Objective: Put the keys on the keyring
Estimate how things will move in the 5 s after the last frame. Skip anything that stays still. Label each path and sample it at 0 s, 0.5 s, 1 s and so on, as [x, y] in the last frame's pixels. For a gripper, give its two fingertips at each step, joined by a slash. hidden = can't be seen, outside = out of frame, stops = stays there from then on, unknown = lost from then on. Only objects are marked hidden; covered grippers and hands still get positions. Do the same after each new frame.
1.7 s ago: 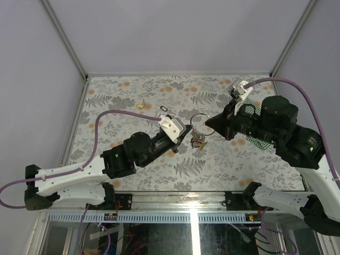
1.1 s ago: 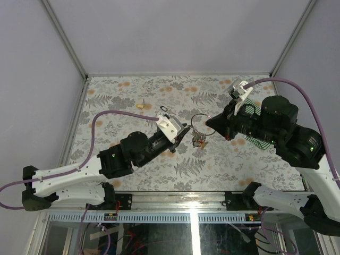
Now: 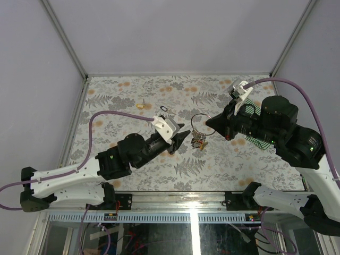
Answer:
robot's left gripper: [186, 126]/[190, 131] [188, 129]/[192, 134] [190, 130]/[193, 133] [193, 131]/[194, 133] [192, 129]/[194, 131] [189, 128]/[193, 134] [189, 128]/[193, 133] [190, 128]/[192, 131] [191, 129]/[193, 131] stops

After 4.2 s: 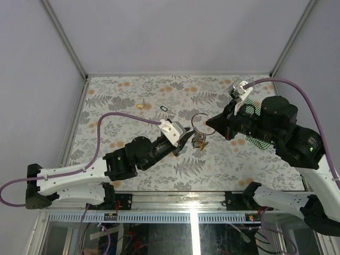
large metal keyring with keys: [202, 129] [202, 129] [202, 129] [202, 130] [202, 130] [201, 130] [198, 131] [181, 149] [185, 156] [183, 152] [183, 154]
robot's left gripper: [191, 129]/[194, 132] [192, 129]/[194, 132] [193, 129]/[195, 132] [194, 129]/[196, 131] [196, 129]/[197, 130] [195, 128]/[195, 129] [188, 131]/[189, 132] [182, 137]/[182, 137] [182, 146]/[183, 147] [185, 154]/[185, 154] [182, 150]/[182, 151]
robot's right gripper: [207, 121]/[207, 121] [207, 121]/[207, 121] [207, 121]/[207, 121] [207, 121]/[207, 121] [207, 122]/[207, 122] [208, 121]/[208, 121] [206, 123]/[209, 120] [207, 128]/[212, 123] [206, 139]/[211, 133] [196, 150]/[199, 144] [189, 145]/[192, 143]

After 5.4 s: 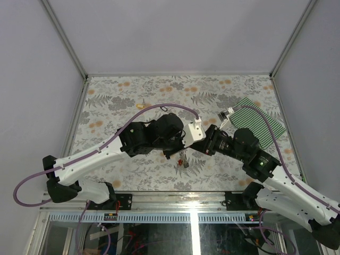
large metal keyring with keys: [184, 154] [185, 155] [183, 155] [181, 152] [183, 154] [186, 153] [186, 150] [190, 149] [194, 149] [194, 146] [197, 145]
robot's left gripper: [180, 148]/[180, 149] [180, 147]/[181, 147] [179, 148]/[179, 148] [180, 146]/[180, 147] [181, 146]/[181, 147] [182, 147]/[182, 148] [185, 145]/[185, 145] [187, 144]/[188, 144] [189, 143]/[189, 144] [190, 142]/[190, 142] [191, 141]/[192, 142]
robot's right gripper: [185, 143]/[188, 144] [183, 144]/[185, 145] [182, 145]/[182, 145] [183, 145]/[183, 145] [184, 147]/[187, 146] [191, 148]/[193, 142] [189, 155]/[192, 144] [187, 153]/[192, 141] [188, 143]/[193, 133] [188, 140]/[193, 132] [189, 136]/[190, 135]

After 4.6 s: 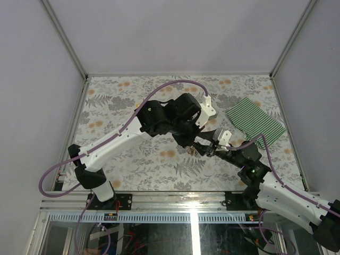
large metal keyring with keys: [193, 145] [198, 145] [198, 147] [196, 145] [191, 141] [191, 146] [191, 155] [192, 153] [190, 151] [191, 149] [191, 147]
robot's left gripper: [191, 143]/[191, 143] [191, 141]/[192, 142] [191, 141]/[193, 144] [190, 140]/[190, 141] [188, 136]/[188, 137] [184, 140]/[184, 141] [185, 146]/[185, 146] [184, 145]/[184, 146] [182, 146]/[183, 146] [180, 142]/[182, 149] [169, 133]/[175, 144]
robot's right gripper: [188, 140]/[192, 132] [189, 136]/[190, 136] [190, 133]/[190, 133] [191, 132]/[191, 132] [190, 133]/[192, 130] [200, 134]/[205, 128] [194, 138]/[198, 140] [190, 139]/[193, 141] [187, 141]/[188, 142] [189, 142]/[189, 142] [191, 138]/[191, 138]

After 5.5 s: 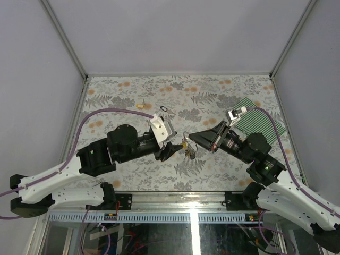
large metal keyring with keys: [190, 145] [190, 146] [190, 146] [190, 146] [190, 148] [191, 147] [195, 143] [193, 144] [196, 143] [199, 143] [203, 142]
robot's left gripper: [178, 134]/[184, 146] [184, 136]/[187, 143] [187, 139]/[187, 140] [187, 139]/[187, 140] [187, 139]/[188, 140] [187, 139]/[188, 140] [177, 136]/[180, 143] [183, 136]/[186, 144] [185, 136]/[188, 142] [174, 121]/[177, 125] [159, 116]/[164, 118]
robot's right gripper: [190, 135]/[190, 135] [188, 135]/[188, 135] [189, 133]/[189, 135] [189, 134]/[190, 135] [187, 135]/[189, 136] [187, 137]/[187, 137] [193, 133]/[193, 133] [193, 133]/[193, 133] [192, 134]/[192, 134] [200, 134]/[200, 134] [205, 135]/[205, 135]

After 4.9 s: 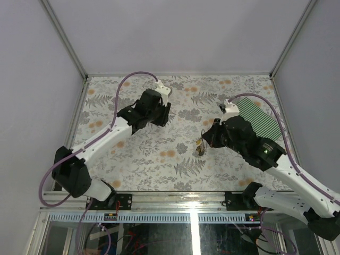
large metal keyring with keys: [202, 142] [206, 142] [205, 145] [204, 146] [203, 146] [204, 145] [205, 145] [206, 143] [205, 138] [204, 130] [206, 115]
key with pale yellow tag: hidden hidden [141, 105] [141, 105] [141, 105] [142, 105] hidden [167, 121] [180, 123] [184, 120] [184, 118]
robot's left gripper: [161, 116]/[166, 119] [148, 105]/[154, 105] [136, 99]/[142, 100] [139, 100]/[145, 101] [139, 102]/[144, 103] [143, 103]/[143, 103] [147, 98]/[147, 99] [160, 109]/[160, 109] [180, 114]/[180, 115] [186, 113]/[186, 113] [185, 108]/[185, 109]
robot's right gripper: [204, 135]/[204, 135] [211, 132]/[211, 132] [208, 137]/[208, 137] [207, 138]/[207, 138] [205, 138]/[205, 138] [205, 138]/[205, 138] [206, 138]/[206, 138] [208, 136]/[208, 136] [207, 128]/[207, 128] [208, 119]/[208, 119] [210, 102]/[210, 102]

